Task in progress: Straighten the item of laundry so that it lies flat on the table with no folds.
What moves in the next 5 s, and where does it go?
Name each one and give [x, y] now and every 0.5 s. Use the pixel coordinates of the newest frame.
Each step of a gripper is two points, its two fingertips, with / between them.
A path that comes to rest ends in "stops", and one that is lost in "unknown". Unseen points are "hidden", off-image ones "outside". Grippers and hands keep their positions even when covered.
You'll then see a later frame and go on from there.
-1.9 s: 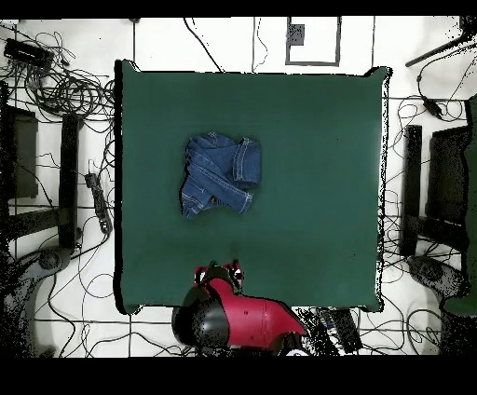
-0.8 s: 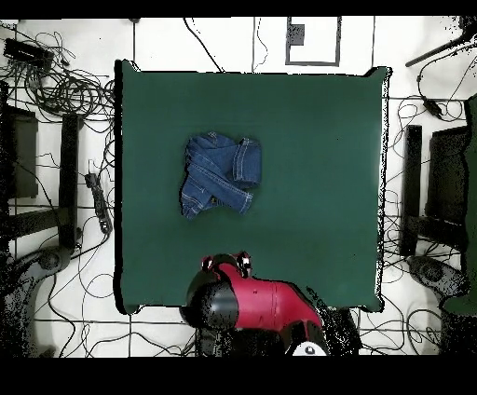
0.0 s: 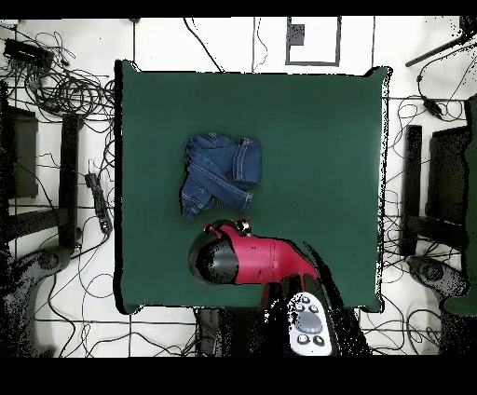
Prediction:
gripper: [227, 224]/[242, 223] [227, 209]/[242, 207] [227, 194]/[242, 192] [223, 188]/[238, 186] [223, 189]/[237, 187] [229, 187]/[229, 187] [230, 188]/[230, 188] [233, 190]/[233, 190] [234, 182]/[234, 182] [236, 178]/[236, 178] [239, 169]/[239, 169]

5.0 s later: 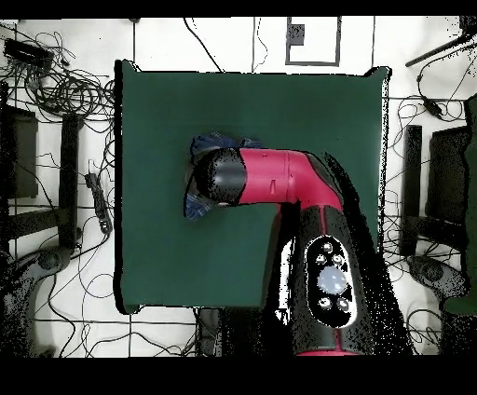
blue denim jeans: [221, 170] [227, 171] [236, 173] [233, 172] [234, 172] [245, 174] [262, 177] [265, 176] [269, 174] [274, 170] [275, 169]
gripper: [239, 169]/[239, 169] [270, 159]/[270, 159] [297, 169]/[297, 169] [290, 166]/[290, 166] [291, 166]/[291, 166] [307, 171]/[307, 171] [336, 167]/[336, 167] [350, 162]/[350, 162] [358, 155]/[358, 155] [369, 148]/[369, 148] [366, 144]/[366, 144]

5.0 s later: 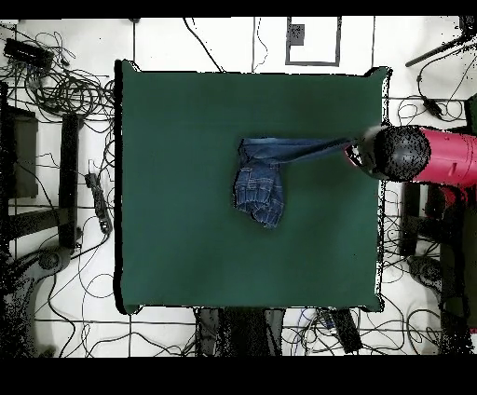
blue denim jeans: [275, 169] [279, 168] [282, 166] [286, 165] stops
gripper: [366, 144]/[366, 144] [356, 148]/[356, 148] [345, 155]/[359, 146] [344, 153]/[358, 145] [331, 148]/[345, 139] [318, 145]/[332, 135] [313, 148]/[326, 137] [304, 153]/[317, 142] [295, 157]/[308, 147] [289, 164]/[302, 154] [281, 171]/[294, 161]

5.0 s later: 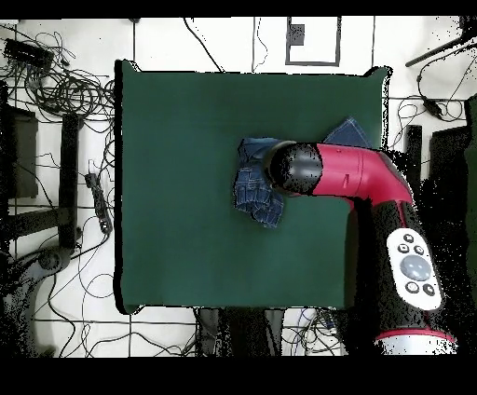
gripper: [281, 171]/[294, 161] [271, 173]/[286, 165] [261, 176]/[275, 169] [258, 174]/[272, 168] [259, 179]/[273, 172] [256, 187]/[270, 180] [258, 185]/[268, 180] [263, 182]/[263, 182] stops

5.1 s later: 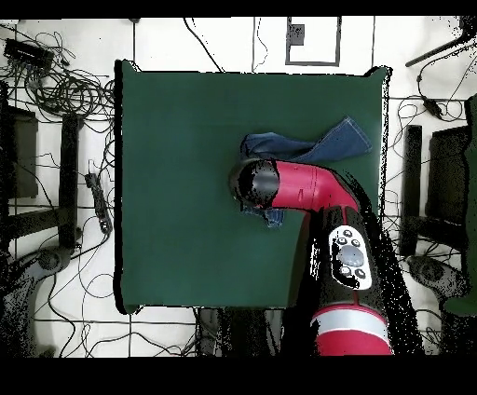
blue denim jeans: [288, 162] [288, 160] [288, 157] [287, 156] [285, 155] [282, 155] [279, 158] [279, 160] [277, 161] [274, 162] [274, 166]
gripper: [264, 180]/[264, 180] [265, 183]/[265, 183] [264, 182]/[264, 182] [269, 178]/[269, 178] [273, 172]/[273, 172] [275, 168]/[275, 168] [270, 168]/[270, 168] [274, 163]/[274, 163] [277, 162]/[277, 162] [272, 160]/[272, 160] [272, 159]/[272, 159]

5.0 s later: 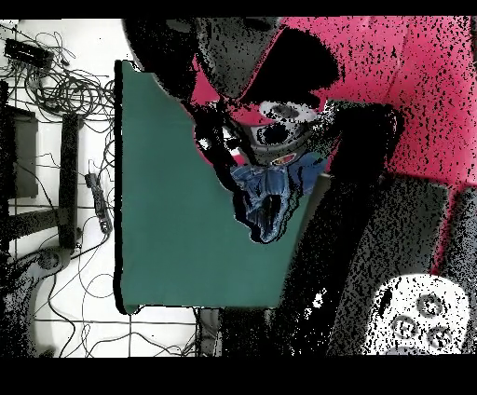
blue denim jeans: [274, 166] [274, 170] [275, 172] [272, 166] [268, 155] [261, 153] [256, 157] [253, 162] [264, 168] [274, 174] [278, 179]
gripper: [272, 159]/[272, 159] [280, 160]/[280, 160] [288, 163]/[288, 163] [288, 158]/[288, 158] [279, 136]/[279, 136] [271, 148]/[271, 148] [263, 171]/[263, 171] [265, 184]/[265, 184] [279, 192]/[279, 192] [294, 205]/[294, 205] [294, 222]/[294, 222]

